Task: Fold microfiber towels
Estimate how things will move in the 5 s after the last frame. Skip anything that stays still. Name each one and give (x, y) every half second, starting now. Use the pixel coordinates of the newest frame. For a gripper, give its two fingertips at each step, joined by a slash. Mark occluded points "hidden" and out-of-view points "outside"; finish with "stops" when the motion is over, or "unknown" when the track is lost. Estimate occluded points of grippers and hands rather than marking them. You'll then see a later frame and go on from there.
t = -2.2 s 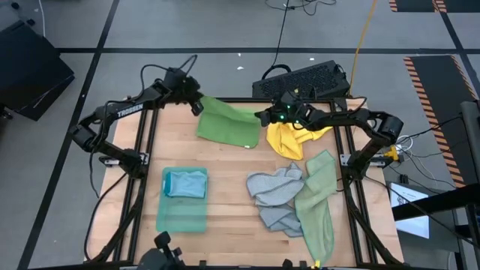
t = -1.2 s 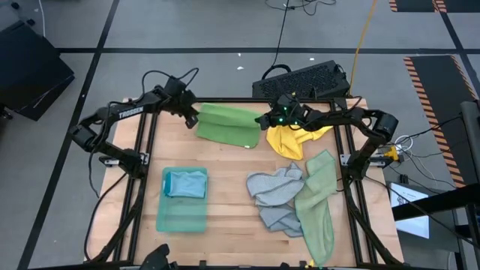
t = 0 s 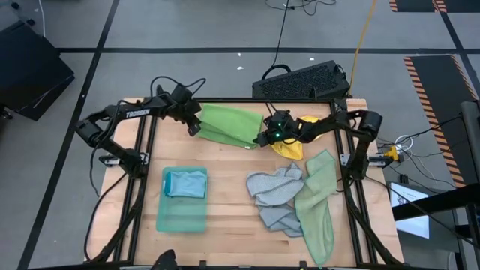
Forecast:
robot's left gripper: (200, 123)/(201, 123) (201, 125)/(203, 127) (198, 121)/(202, 125) (201, 130)/(201, 130) (200, 136)/(200, 136) (195, 139)/(195, 139) (191, 131)/(193, 132) (187, 130)/(190, 135) (196, 118)/(199, 124) (200, 108)/(202, 119) (200, 105)/(203, 114)
robot's right gripper: (253, 141)/(253, 141) (252, 142)/(254, 142) (257, 135)/(259, 134) (253, 140)/(253, 140) (250, 151)/(250, 151) (258, 144)/(258, 144) (269, 145)/(269, 145) (267, 152)/(267, 152) (269, 149)/(269, 149) (271, 143)/(271, 143) (271, 143)/(271, 143)

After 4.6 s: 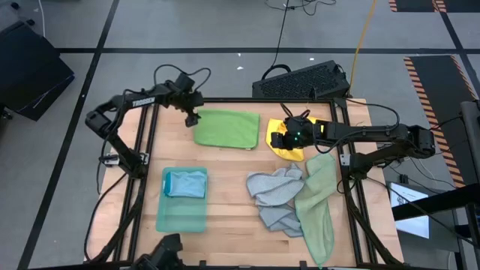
robot's left gripper: (199, 107)/(201, 118) (201, 106)/(204, 115) (202, 107)/(203, 114) (201, 112)/(201, 115) (200, 112)/(200, 112) (206, 116)/(206, 116) (211, 122)/(211, 122) (214, 121)/(214, 122) (213, 120)/(213, 120) (199, 117)/(201, 122) (196, 133)/(201, 140)
robot's right gripper: (271, 144)/(271, 144) (271, 142)/(271, 142) (272, 142)/(272, 142) (272, 142)/(272, 142) (272, 138)/(272, 138) (243, 118)/(244, 116) (218, 117)/(219, 112) (216, 122)/(216, 116) (213, 125)/(213, 122) (215, 123)/(215, 122) (216, 119)/(216, 119)

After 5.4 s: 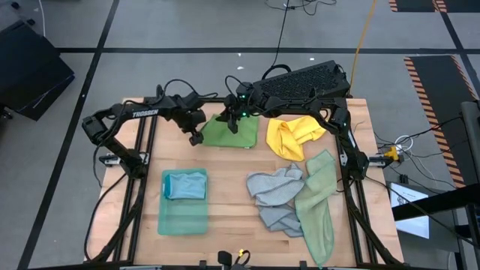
bright green microfiber towel: (228, 130) (228, 130) (228, 130) (228, 133) (234, 134) (240, 135) stops
robot's left gripper: (196, 132)/(202, 143) (198, 141)/(201, 145) (201, 142)/(201, 142) (205, 122)/(205, 122) (211, 125)/(211, 125) (227, 118)/(227, 119) (230, 123)/(230, 123) stops
robot's right gripper: (216, 119)/(216, 119) (216, 119)/(216, 119) (218, 119)/(218, 119) (224, 116)/(224, 116) (234, 114)/(234, 114) (252, 111)/(252, 111) (253, 121)/(256, 119) (255, 112)/(258, 108) (251, 111)/(254, 107) (245, 107)/(249, 106) (248, 110)/(251, 109)

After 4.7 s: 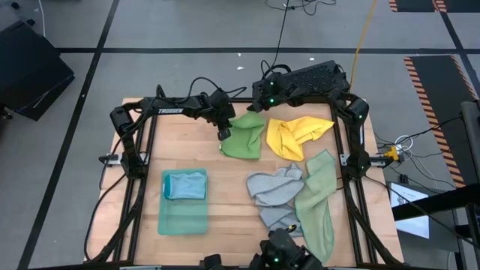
bright green microfiber towel: (243, 136) (243, 136) (242, 132) (238, 126) (234, 126) (230, 125) (225, 123) (222, 125) (221, 129) stops
robot's left gripper: (231, 126)/(231, 126) (231, 126)/(231, 126) (228, 125)/(228, 125) (222, 106)/(222, 106) (213, 126)/(213, 126) (212, 117)/(212, 117) (205, 106)/(205, 106) (201, 99)/(201, 100) (200, 119)/(200, 119) (200, 127)/(200, 128) (203, 129)/(203, 130)
robot's right gripper: (246, 109)/(250, 108) (246, 115)/(249, 115) (248, 109)/(248, 109) (245, 97)/(245, 97) (243, 111)/(243, 111) (237, 111)/(237, 111) (234, 105)/(234, 105) (233, 100)/(233, 100) (231, 117)/(231, 117) (230, 126)/(230, 126) (232, 130)/(232, 130)

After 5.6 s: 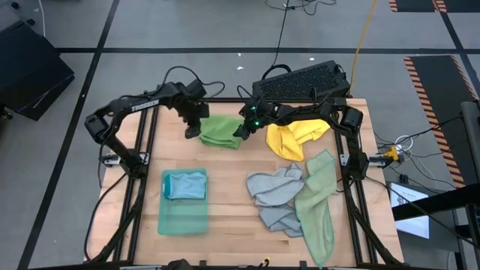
robot's left gripper: (200, 125)/(200, 133) (211, 114)/(212, 118) (204, 108)/(205, 109) (199, 107)/(204, 114) (198, 112)/(203, 119) (200, 106)/(207, 114) (201, 107)/(207, 114) (204, 114)/(210, 121) (207, 105)/(213, 111) (206, 116)/(210, 122) (204, 118)/(209, 124)
robot's right gripper: (233, 136)/(236, 133) (228, 149)/(230, 147) (230, 141)/(231, 139) (237, 133)/(242, 132) (241, 117)/(248, 119) (242, 117)/(249, 119) (239, 122)/(245, 123) (243, 126)/(246, 126) (244, 125)/(244, 125) (240, 127)/(240, 127) (240, 128)/(240, 128)

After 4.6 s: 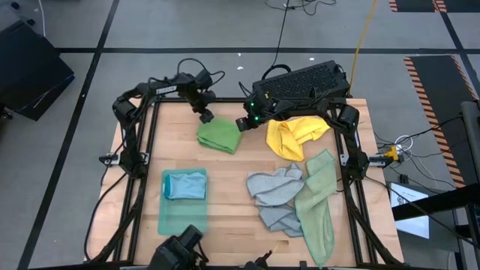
bright green microfiber towel: (220, 134) (219, 134) (220, 134) (219, 135) (218, 137) (218, 139) (218, 142) (218, 145) (213, 139) (196, 156) (185, 176)
robot's left gripper: (205, 116)/(209, 121) (204, 118)/(208, 124) (206, 121)/(206, 122) (197, 111)/(201, 119) (212, 107)/(214, 118) (218, 112)/(218, 123) (218, 118)/(217, 128) (211, 132)/(211, 133) (199, 131)/(199, 131) (182, 146)/(182, 146) (165, 175)/(165, 175)
robot's right gripper: (240, 127)/(240, 127) (240, 128)/(240, 128) (240, 122)/(240, 122) (235, 129)/(235, 129) (235, 130)/(235, 130) (234, 133)/(234, 133) (234, 134)/(235, 134) (235, 135)/(235, 135) (230, 129)/(230, 129) (213, 137)/(214, 137) (206, 174)/(206, 174)

